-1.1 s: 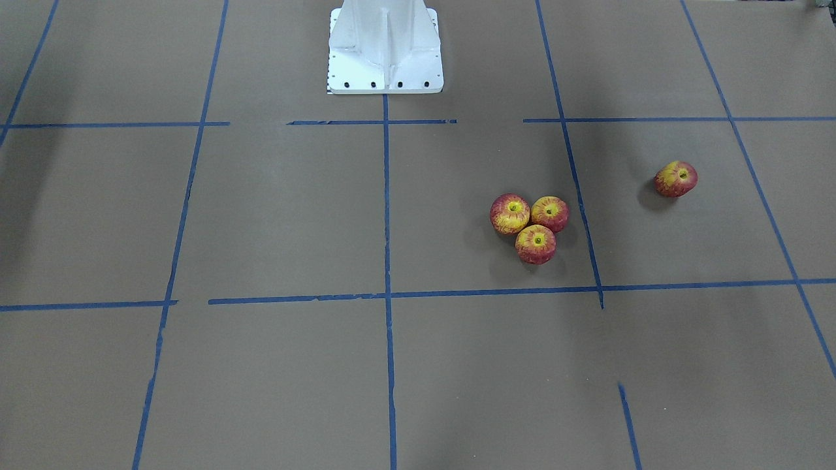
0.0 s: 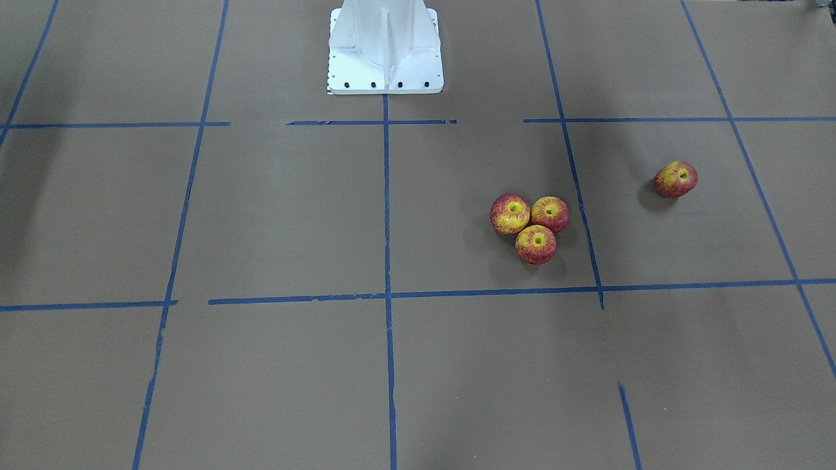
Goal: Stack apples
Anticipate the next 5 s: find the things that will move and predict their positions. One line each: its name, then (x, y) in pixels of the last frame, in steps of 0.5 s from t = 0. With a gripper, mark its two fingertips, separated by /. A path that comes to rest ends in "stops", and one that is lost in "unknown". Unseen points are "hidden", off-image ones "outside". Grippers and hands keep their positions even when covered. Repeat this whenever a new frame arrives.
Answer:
red-yellow apple: (675, 179) (675, 179) (675, 179) (675, 179) (673, 180) (637, 187) (595, 195) (558, 202) (551, 202) (544, 202) (543, 202)
robot's left gripper: outside (768, 182)/(727, 177) (714, 180)/(675, 178) (697, 179)/(659, 177) (686, 181)/(649, 179) (659, 178)/(630, 176) (584, 200)/(553, 201) (562, 209)/(529, 212) (554, 209)/(521, 213) stops

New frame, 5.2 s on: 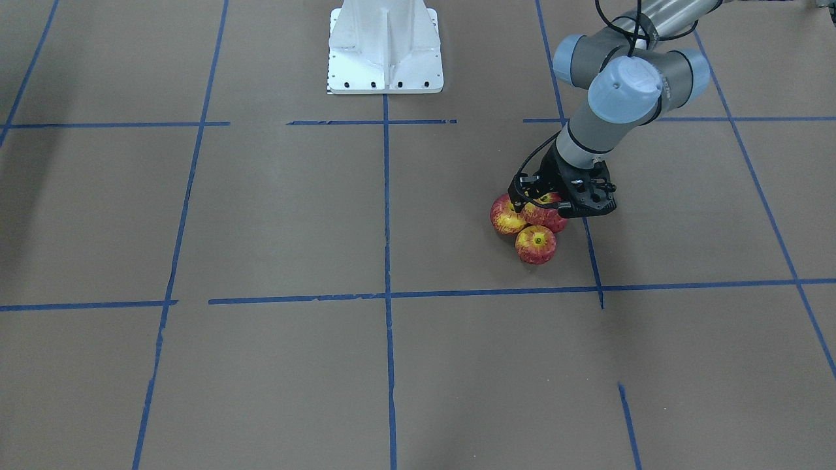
robot's left gripper: (548, 208)/(516, 211) (551, 210)/(517, 213) (562, 211)/(519, 215) (591, 192)/(544, 195) (701, 177)/(650, 175) outside/(781, 149) outside/(832, 132) outside outside outside outside

